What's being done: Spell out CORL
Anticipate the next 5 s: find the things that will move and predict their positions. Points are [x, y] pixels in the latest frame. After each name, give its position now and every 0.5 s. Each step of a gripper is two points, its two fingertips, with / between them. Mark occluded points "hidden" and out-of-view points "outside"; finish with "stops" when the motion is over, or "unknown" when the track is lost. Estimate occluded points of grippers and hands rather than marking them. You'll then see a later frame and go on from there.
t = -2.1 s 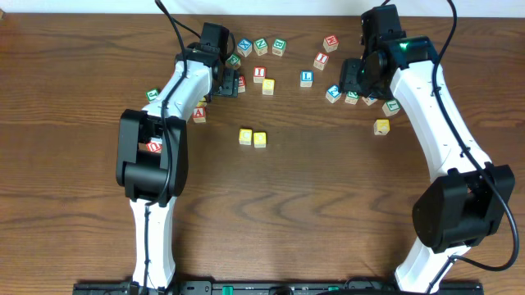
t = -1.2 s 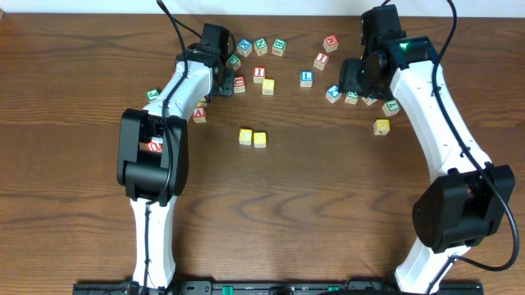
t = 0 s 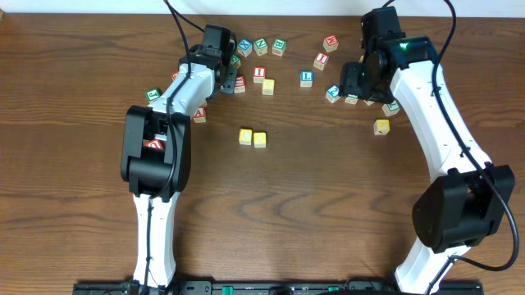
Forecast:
green R block: hidden hidden hidden [276, 125] [275, 130] [275, 136] [274, 143] stops
robot's left gripper: [211, 78]/[226, 82] [214, 80]/[223, 82] [211, 68]/[222, 69] [260, 110]/[270, 110] [271, 134]/[280, 134] [267, 139]/[284, 139] [266, 139]/[284, 139] [252, 99]/[273, 98] [192, 83]/[213, 78] [191, 82]/[213, 77] [180, 81]/[201, 75]
robot's right gripper: [344, 88]/[371, 93] [342, 88]/[373, 94] [338, 80]/[373, 86] [351, 74]/[387, 82] [357, 74]/[393, 81] [357, 75]/[393, 82] [357, 75]/[393, 82] [357, 79]/[394, 86] [362, 80]/[402, 79] [351, 81]/[388, 82] [298, 75]/[326, 76]

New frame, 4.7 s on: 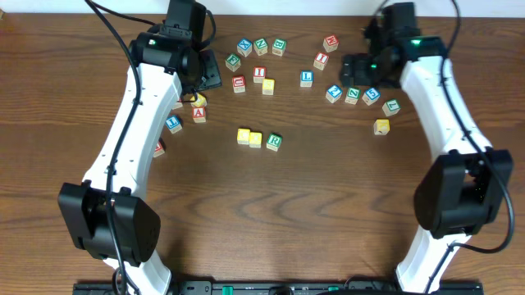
blue L block: [306, 79] hidden hidden hidden hidden hidden [313, 129] [298, 135] [299, 140] stops
robot's left gripper: [190, 81]/[212, 76] [177, 82]/[199, 77] stops
robot's right gripper: [339, 75]/[373, 76] [297, 76]/[322, 79] [298, 77]/[325, 80] [300, 75]/[315, 76] [305, 78]/[313, 78] [313, 96]/[320, 96] [309, 128]/[316, 127] [293, 134]/[301, 133] [292, 143]/[303, 141] [288, 147]/[307, 144] [292, 148]/[304, 148]

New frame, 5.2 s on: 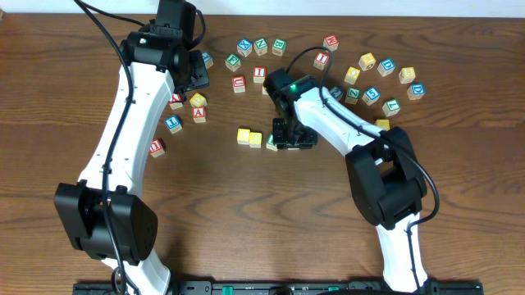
yellow C block: [244, 136] [243, 136] [243, 136] [243, 136] [243, 136] [243, 136] [244, 136] [250, 140] [252, 141] [255, 142] [259, 143]
yellow O block: [255, 140] [254, 140] [254, 140] [254, 140] [254, 140] [254, 140] [255, 140] [262, 143] [264, 143] [267, 144] [272, 144]
robot's left gripper: [175, 82]/[196, 77] [175, 81]/[196, 76] [174, 82]/[196, 78] [190, 99]/[195, 98] [216, 116]/[217, 116] [222, 127]/[223, 127] [232, 134]/[233, 134] [244, 139]/[245, 139] [244, 140]/[245, 140] [247, 142]/[248, 142] [251, 143]/[252, 143]
robot's right gripper: [286, 147]/[300, 147] [277, 151]/[290, 151] [276, 144]/[290, 143] [298, 114]/[311, 115] [304, 142]/[305, 142] [300, 148]/[301, 149] [297, 148]/[301, 148] [296, 147]/[301, 148] [298, 146]/[303, 147] [298, 143]/[304, 144] [302, 142]/[307, 143]

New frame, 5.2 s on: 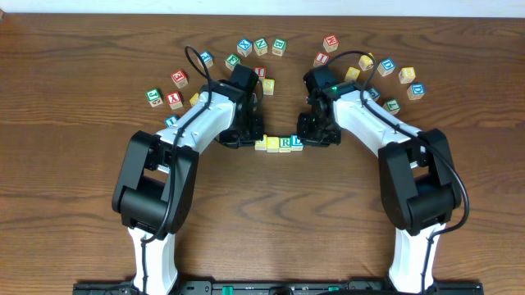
robot's left gripper: [253, 143]/[254, 143] [241, 128]/[242, 128] [212, 113]/[214, 112] stops
robot's right gripper: [305, 142]/[311, 143] [300, 126]/[308, 126] [290, 134]/[290, 134] [278, 149]/[278, 149] [274, 158]/[274, 158] [274, 152]/[274, 152] [275, 151]/[275, 151] [276, 159]/[276, 159] [280, 159]/[280, 159] [281, 154]/[281, 154] [281, 152]/[281, 152]

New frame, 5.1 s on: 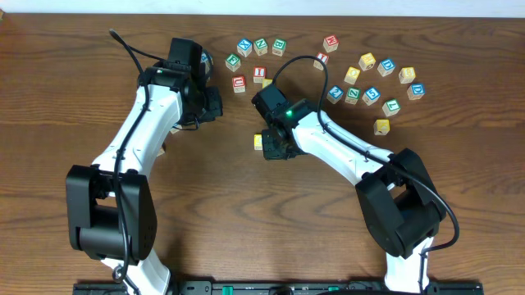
robot's right gripper: [280, 152]/[280, 152] [283, 151]/[283, 151] [301, 118]/[301, 118] [303, 117]/[303, 117] [299, 125]/[299, 125] [296, 129]/[296, 129] [296, 131]/[296, 131] [296, 131]/[296, 131] [296, 132]/[296, 132] [305, 126]/[305, 126] [312, 134]/[312, 134]

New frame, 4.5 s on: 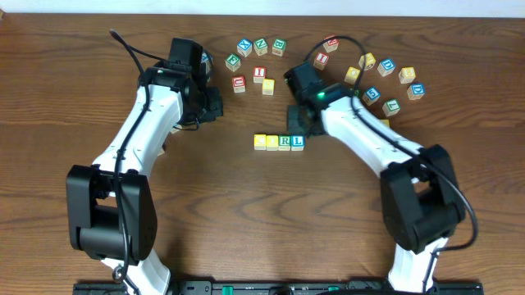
robot's right gripper: [305, 126]/[305, 126] [312, 134]/[312, 134] [309, 142]/[309, 142] [303, 140]/[303, 140] [305, 139]/[305, 139] [310, 138]/[310, 138] [309, 141]/[309, 141] [308, 141]/[308, 141] [308, 141]/[308, 141] [303, 142]/[304, 142] [300, 137]/[302, 137]

